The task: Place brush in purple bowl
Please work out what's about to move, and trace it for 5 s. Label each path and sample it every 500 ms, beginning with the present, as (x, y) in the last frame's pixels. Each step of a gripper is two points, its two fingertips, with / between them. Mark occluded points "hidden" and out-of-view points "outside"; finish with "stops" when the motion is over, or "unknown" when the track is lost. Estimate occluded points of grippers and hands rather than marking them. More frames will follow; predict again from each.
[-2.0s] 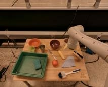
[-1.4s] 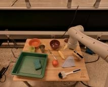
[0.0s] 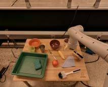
white dish brush with black bristles: (69, 73) (69, 73) (69, 73) (69, 73) (69, 73) (69, 73) (69, 73) (69, 73) (69, 74) (71, 76) (71, 76)
robot's right gripper: (75, 54)/(64, 53) (81, 60)/(69, 56) (84, 68)/(73, 62) (84, 75)/(73, 66) (83, 76)/(73, 67) (82, 76)/(73, 67) (81, 79)/(72, 70) (78, 80)/(69, 71) (76, 79)/(70, 72) (74, 75)/(73, 74) (73, 75)/(73, 74)

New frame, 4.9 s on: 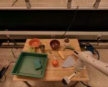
white dish brush with black bristles: (71, 77) (72, 74) (74, 68) (74, 62) (72, 59) (70, 56) (69, 54) (69, 49) (67, 44) (66, 41) (65, 38)
robot's right gripper: (73, 75)/(73, 74) (75, 72)/(74, 71) (77, 65)/(77, 64) (77, 60)/(76, 60) (74, 55)/(73, 55) (72, 54)/(72, 53) (73, 53)/(72, 52) (72, 48)/(72, 48) (72, 43)/(72, 42) (72, 39)/(72, 39) (70, 37)/(70, 37)

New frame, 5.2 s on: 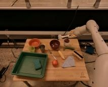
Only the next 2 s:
white dish brush with black bristles: (65, 36) (62, 38) (59, 39) (58, 40) (58, 43)
robot's right gripper: (68, 37)/(68, 36) (64, 37)/(63, 36) (62, 39)/(61, 37) (62, 44)/(59, 36) (62, 44)/(59, 37)

